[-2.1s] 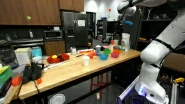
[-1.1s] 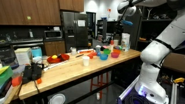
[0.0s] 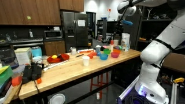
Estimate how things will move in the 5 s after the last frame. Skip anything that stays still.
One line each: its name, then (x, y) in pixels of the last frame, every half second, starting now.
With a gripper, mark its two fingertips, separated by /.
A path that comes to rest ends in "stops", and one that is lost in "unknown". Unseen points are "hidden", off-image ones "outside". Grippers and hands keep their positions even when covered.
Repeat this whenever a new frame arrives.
gripper: (119, 37)/(115, 36) (119, 35)/(115, 35) (113, 33)/(111, 35) (108, 37)/(107, 38) (106, 42)/(106, 42) (106, 45)/(105, 45) (105, 48)/(104, 48) (104, 51)/(103, 50) (102, 52)/(102, 51) (105, 51)/(104, 51) (106, 50)/(104, 50)

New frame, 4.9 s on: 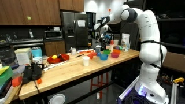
gripper: (106, 50)/(104, 50) (106, 50)/(104, 49) (106, 53)/(103, 53) (106, 55)/(103, 54) (105, 55)/(104, 54) (105, 55)/(105, 55) (105, 54)/(104, 54) (105, 54)/(102, 54) (105, 54)/(102, 54) (106, 53)/(102, 53) (107, 50)/(103, 52)

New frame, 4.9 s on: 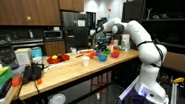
gripper: (107, 51)/(103, 52) (108, 48)/(103, 50) (107, 46)/(104, 49) (104, 45)/(103, 48) (103, 47)/(103, 50) (105, 52)/(106, 55) (107, 55)/(108, 58) (108, 56)/(108, 59) (106, 54)/(108, 57) (104, 58)/(108, 60) (106, 60)/(107, 61)

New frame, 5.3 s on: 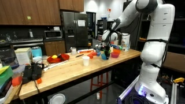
blue plastic bowl: (105, 57) (107, 54) (109, 52) (110, 50) (114, 50) (118, 50) (121, 50) (120, 51) (116, 51) (115, 52) (116, 53)
gripper: (107, 59)/(107, 60) (108, 56)/(108, 56) (109, 52)/(109, 52) (111, 53)/(111, 53) (113, 52)/(113, 53) (116, 53)/(116, 53) (119, 53)/(119, 53) (117, 53)/(117, 53) (114, 53)/(114, 53) (112, 54)/(112, 54) (114, 55)/(114, 55)

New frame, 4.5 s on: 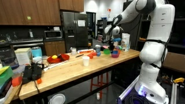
blue plastic bowl: (114, 52) (116, 53) (117, 55) (116, 56) (116, 56) (115, 56) (114, 55) (115, 55) (117, 53) (120, 49) (122, 46)
pink plastic bowl: (115, 55) (116, 56) (116, 56) (116, 56) (116, 56) (115, 56) (114, 56) (115, 55) (117, 54) (119, 50) (122, 46)
gripper: (112, 53)/(112, 53) (114, 55)/(113, 55) (115, 55)/(115, 55) (116, 54)/(113, 54) (115, 54)/(111, 55) (114, 55)/(111, 56) (112, 56)/(111, 56) (113, 51)/(113, 51) (115, 53)/(115, 53) (118, 51)/(117, 51) (120, 46)/(120, 46)

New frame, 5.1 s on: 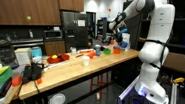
blue plastic bowl: (123, 44) (128, 44) (129, 45) (127, 44) (125, 44) (119, 46) (118, 49) (118, 49) stops
pink plastic bowl: (123, 45) (128, 45) (128, 46) (127, 45) (124, 45) (119, 47) (117, 49) (117, 50) (118, 50) stops
gripper: (121, 45)/(121, 45) (126, 46)/(126, 46) (126, 46)/(126, 47) (125, 46)/(125, 46) (123, 44)/(122, 44) (118, 47)/(118, 47) (117, 50)/(117, 50) (118, 50)/(118, 51) (119, 49)/(118, 52) (119, 51)/(118, 53) (119, 53)/(119, 54)

